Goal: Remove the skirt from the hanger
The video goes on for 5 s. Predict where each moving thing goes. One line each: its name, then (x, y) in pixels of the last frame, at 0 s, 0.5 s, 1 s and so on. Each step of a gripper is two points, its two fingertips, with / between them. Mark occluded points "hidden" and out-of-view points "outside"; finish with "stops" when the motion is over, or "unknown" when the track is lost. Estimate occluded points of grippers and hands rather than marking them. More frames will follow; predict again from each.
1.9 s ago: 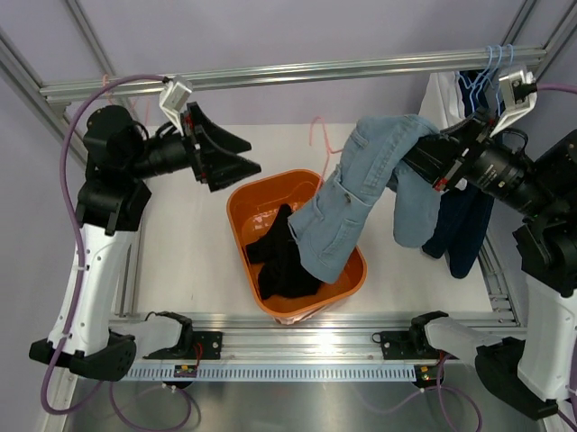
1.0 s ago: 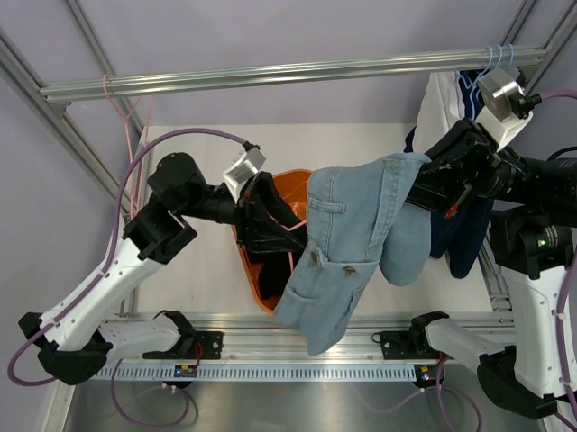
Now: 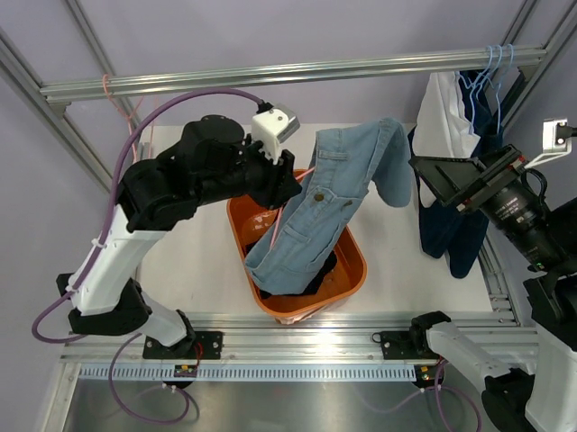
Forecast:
light blue denim skirt: (326, 203) (328, 206) (329, 209) (326, 211) (321, 214) (320, 217) (320, 216) (321, 216) (288, 209) (295, 219) (306, 246)
pink wire hanger: (311, 191) (314, 191) (318, 191) (316, 192) (314, 194) (314, 197) (309, 195) (304, 193) (278, 195) (283, 202) (285, 221)
robot's left gripper: (289, 177)/(301, 187) (308, 171)/(320, 181) (309, 167)/(321, 177) (310, 170)/(322, 180) (306, 169)/(318, 179) (311, 173)/(323, 184) (314, 174)/(325, 189) (276, 176)/(304, 210) (268, 145)/(269, 146) (283, 150)/(284, 150) (300, 166)/(301, 166)
robot's right gripper: (412, 154)/(425, 158) (372, 146)/(374, 153) (321, 175)/(324, 182) (323, 163)/(326, 170) (319, 171)/(322, 178) (327, 170)/(331, 176) (333, 169)/(333, 169) (333, 173)/(333, 173) (326, 178)/(326, 178) (315, 192)/(324, 195) (300, 241)/(306, 231)

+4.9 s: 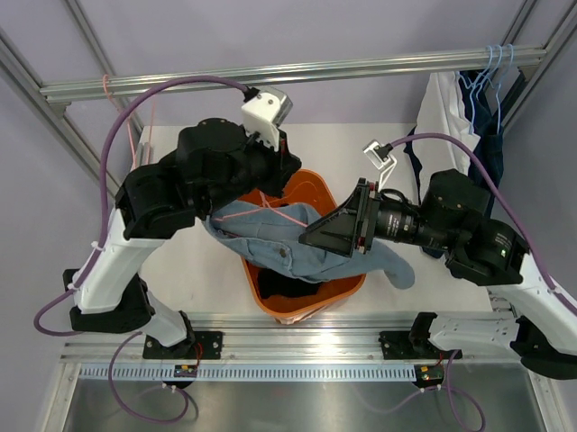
light blue denim skirt: (307, 246) (305, 251) (305, 255) (308, 261) (311, 268) (313, 258) (322, 247) (331, 238) (340, 242) (339, 250) (337, 247)
pink wire hanger: (285, 220) (286, 225) (287, 229) (291, 236) (296, 243) (301, 234) (315, 220) (328, 208) (338, 216) (337, 224) (342, 219)
robot's left gripper: (298, 161)/(299, 162) (302, 169)/(303, 169) (303, 172)/(303, 172) (310, 179)/(311, 179) (314, 172)/(314, 172) (299, 162)/(325, 173) (228, 151)/(258, 174) (271, 187)/(297, 221) (268, 182)/(288, 228) (320, 196)/(326, 245) (321, 230)/(322, 231)
robot's right gripper: (299, 236)/(306, 228) (286, 247)/(294, 232) (277, 228)/(288, 213) (265, 232)/(279, 210) (275, 213)/(275, 213) (287, 216)/(287, 216) (317, 207)/(317, 207) (349, 157)/(349, 157) (362, 175)/(362, 175) (350, 186)/(350, 186) (358, 177)/(358, 177)

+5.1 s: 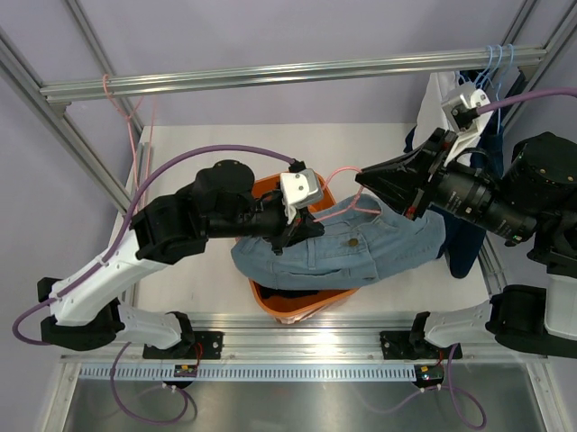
light blue denim skirt: (337, 247) (325, 241) (325, 241) (326, 239) (330, 237) (334, 235) (345, 230) (356, 220) (354, 220) (344, 223) (318, 244)
pink wire hanger: (343, 219) (333, 207) (332, 205) (335, 201) (350, 196) (365, 190) (380, 185) (389, 182) (388, 162) (383, 137) (380, 88)
robot's left gripper: (323, 229)/(323, 229) (322, 222)/(322, 223) (321, 220)/(321, 221) (321, 217)/(321, 217) (311, 199)/(330, 227) (256, 189)/(284, 224) (276, 224)/(297, 258) (275, 231)/(276, 232) (272, 230)/(272, 231) (239, 205)/(240, 206) (228, 179)/(228, 179)
robot's right gripper: (357, 174)/(360, 172) (353, 163)/(387, 141) (319, 170)/(347, 159) (334, 170)/(351, 165) (331, 165)/(331, 165) (349, 158)/(349, 158) (387, 144)/(387, 144) (397, 146)/(397, 146) (471, 129)/(471, 129) (407, 91)/(407, 91) (445, 39)/(445, 39)

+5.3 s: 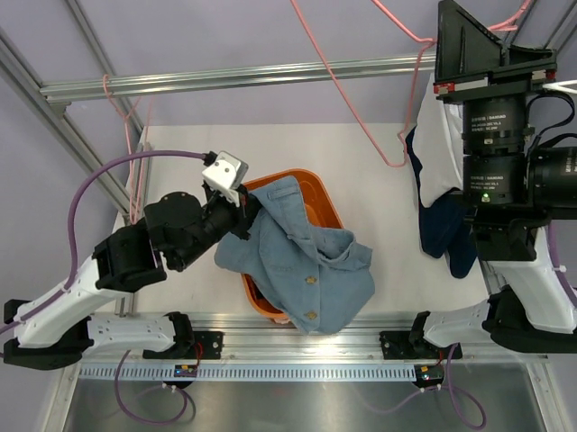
light blue denim skirt: (299, 257) (240, 202) (264, 191) (291, 203) (293, 224) (295, 246) (298, 253) stops
pink wire hanger: (379, 54) (424, 64) (434, 77) (432, 87) (434, 98) (436, 108) (423, 140) (399, 182) (366, 214) (333, 239) (301, 250)
robot's left gripper: (264, 196)/(265, 196) (208, 113)/(209, 114) (263, 113)/(263, 113) (276, 108)/(277, 109) (279, 149)/(279, 149) (303, 212)/(304, 212) (278, 228)/(305, 240) (240, 185)/(268, 212) (301, 210)/(312, 252) (311, 259)/(311, 260) (277, 270)/(277, 271)
robot's right gripper: (444, 2)/(444, 2) (477, 18)/(477, 18) (514, 44)/(514, 44) (533, 53)/(533, 53) (522, 60)/(522, 60) (507, 71)/(507, 71) (465, 91)/(465, 91) (388, 156)/(388, 156) (343, 200)/(343, 200) (314, 213)/(334, 191) (370, 264)/(379, 225)

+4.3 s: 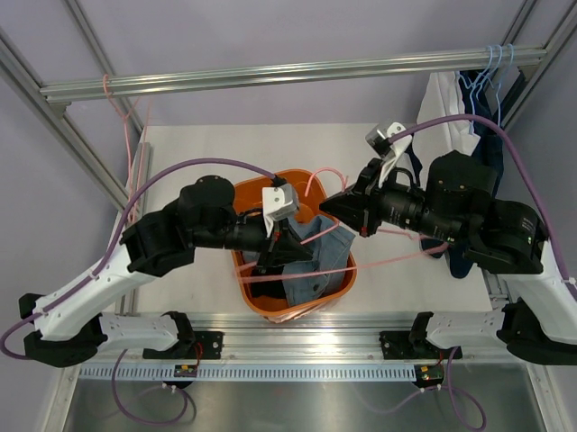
pink wire hanger: (343, 236) (312, 246) (280, 256) (286, 253) (297, 222) (287, 155) (239, 107) (196, 112) (177, 121) (172, 129) (166, 137)
robot's left gripper: (313, 256)/(313, 257) (294, 265)/(294, 266) (252, 275)/(252, 276) (256, 276)/(256, 277) (231, 215)/(253, 247) (187, 198)/(220, 206) (192, 209)/(223, 218) (179, 216)/(207, 224) (176, 219)/(204, 226) (176, 220)/(204, 227) (193, 217)/(222, 227)
robot's right gripper: (322, 202)/(323, 201) (344, 237)/(362, 203) (377, 298)/(376, 265) (374, 290)/(374, 266) (373, 258)/(373, 258) (334, 193)/(334, 193) (270, 145)/(270, 145) (223, 162)/(223, 162) (202, 181)/(202, 181) (179, 201)/(203, 191) (230, 178)/(267, 167)

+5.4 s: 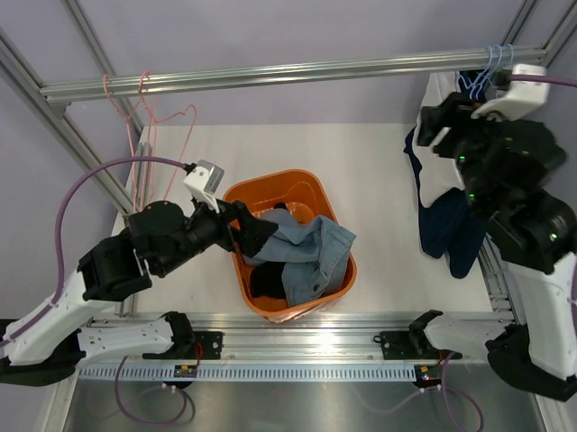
white skirt: (444, 137) (444, 137) (444, 137) (444, 137) (444, 137) (444, 137) (439, 143) (433, 150) (395, 191) (373, 217) (365, 232)
blue wire hanger: (472, 95) (472, 95) (472, 95) (472, 95) (472, 95) (472, 95) (462, 99) (450, 103) (404, 151) (373, 178) (356, 191)
robot's left gripper: (246, 209)/(277, 224) (260, 206)/(289, 223) (272, 208)/(300, 229) (273, 207)/(299, 231) (276, 208)/(302, 233) (276, 207)/(302, 233) (276, 206)/(302, 233) (273, 203)/(299, 229) (292, 182)/(319, 208) (315, 154)/(344, 182) (342, 160)/(376, 182)
robot's right gripper: (419, 108)/(451, 112) (436, 126)/(457, 130) (453, 123)/(462, 126) (467, 118)/(477, 122) (468, 118)/(478, 122) (464, 118)/(471, 121) (464, 111)/(464, 111) (446, 106)/(446, 106) (402, 164)/(402, 164) (365, 205)/(365, 205) (358, 206)/(358, 206)

